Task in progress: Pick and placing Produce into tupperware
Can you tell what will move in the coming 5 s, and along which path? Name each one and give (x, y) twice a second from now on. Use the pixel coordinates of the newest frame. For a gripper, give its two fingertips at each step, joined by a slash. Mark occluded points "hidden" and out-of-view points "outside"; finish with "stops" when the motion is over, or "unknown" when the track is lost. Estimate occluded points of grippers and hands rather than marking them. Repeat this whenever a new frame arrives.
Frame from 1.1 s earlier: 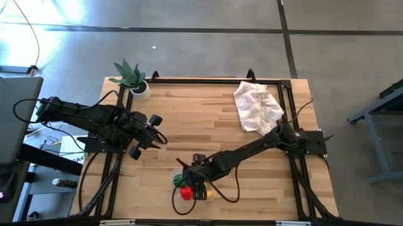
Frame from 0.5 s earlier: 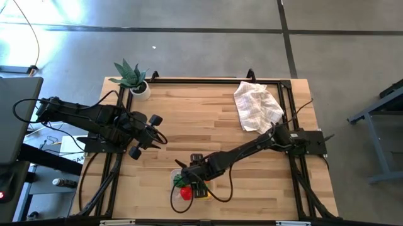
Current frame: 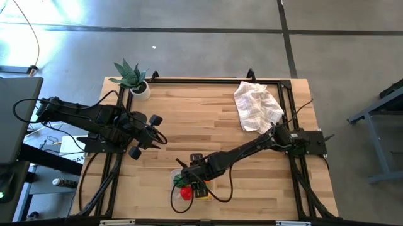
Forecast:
robot's right gripper: (192, 185)/(191, 174) (193, 183)/(192, 173) (192, 183)/(192, 173) (191, 185)/(190, 174) (191, 187)/(190, 174) (195, 183)/(192, 169) (224, 160)/(224, 153) (247, 152)/(247, 149) (256, 147)/(256, 147) (264, 126)/(264, 126) (277, 125)/(277, 125)

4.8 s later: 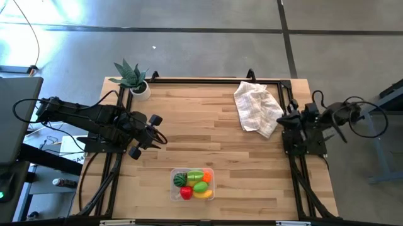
robot's left gripper: (163, 144)/(161, 148) (163, 144)/(161, 148) (163, 144)/(161, 148) (157, 137)/(154, 142) (122, 120)/(120, 125) (131, 128)/(129, 134) (150, 141)/(149, 146) (156, 146)/(154, 150) stops
robot's right gripper: (276, 120)/(276, 120) (268, 134)/(268, 134) (260, 145)/(260, 145) (258, 143)/(258, 143) stops

